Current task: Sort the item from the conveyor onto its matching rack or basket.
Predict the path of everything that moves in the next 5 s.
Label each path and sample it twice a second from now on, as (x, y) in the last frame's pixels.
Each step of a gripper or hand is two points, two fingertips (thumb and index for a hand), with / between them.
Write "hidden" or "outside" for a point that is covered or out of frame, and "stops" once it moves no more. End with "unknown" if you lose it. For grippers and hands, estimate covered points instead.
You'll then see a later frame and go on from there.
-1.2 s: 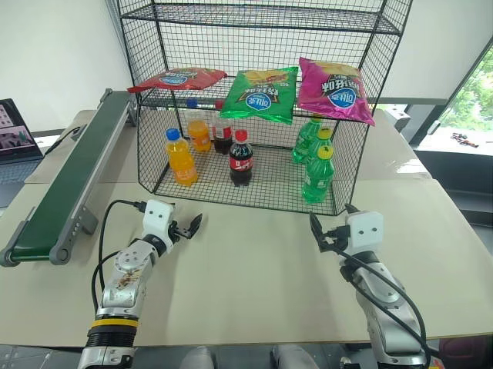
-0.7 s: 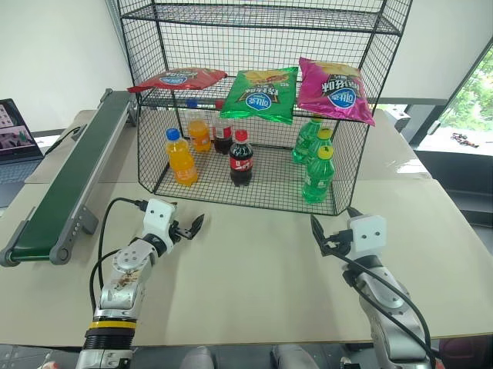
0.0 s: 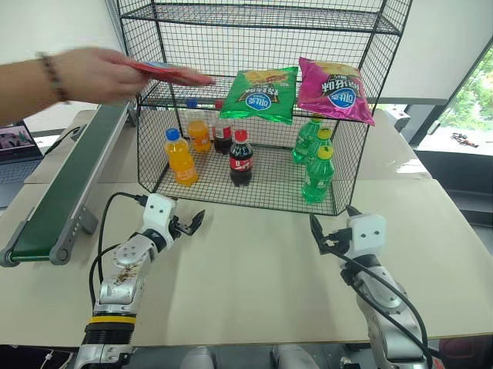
red chip bag: (167, 72) (101, 69) (95, 95) (91, 125) (81, 145) (69, 169) (58, 190) (48, 210) (39, 230) (127, 100) (179, 59)
left gripper: (205, 210)/(176, 199) (201, 208)/(172, 195) (183, 209)/(155, 202) (162, 212)/(135, 211) (62, 233)/(53, 217) (32, 257)/(16, 231) (24, 255)/(10, 234) (19, 249)/(9, 235) (14, 243)/(8, 236) (113, 72)/(108, 66) (168, 33)/(163, 27)
right gripper: (310, 214)/(347, 205) (307, 210)/(343, 201) (292, 206)/(325, 193) (273, 201)/(303, 184) (241, 222)/(252, 182) (233, 231)/(236, 184) (232, 230)/(234, 182) (232, 227)/(234, 180) (232, 224)/(234, 178) (254, 171)/(283, 138) (265, 151)/(305, 124)
human hand: (139, 63)/(148, 75) (75, 64)/(87, 74) outside outside outside outside outside outside outside outside outside

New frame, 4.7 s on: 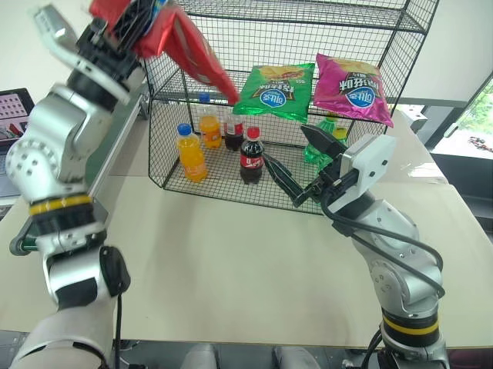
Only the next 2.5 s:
red chip bag: (171, 42) (185, 70) (196, 85) (200, 80) stops
left gripper: (161, 5)/(155, 0) (172, 52)/(168, 46) (184, 81)/(181, 75) (192, 81)/(189, 72) (189, 94)/(186, 84) (187, 112)/(179, 106)
right gripper: (263, 153)/(301, 125) (267, 150)/(308, 124) (267, 149)/(310, 125) (268, 149)/(311, 127) (274, 161)/(314, 140) (280, 173)/(320, 155)

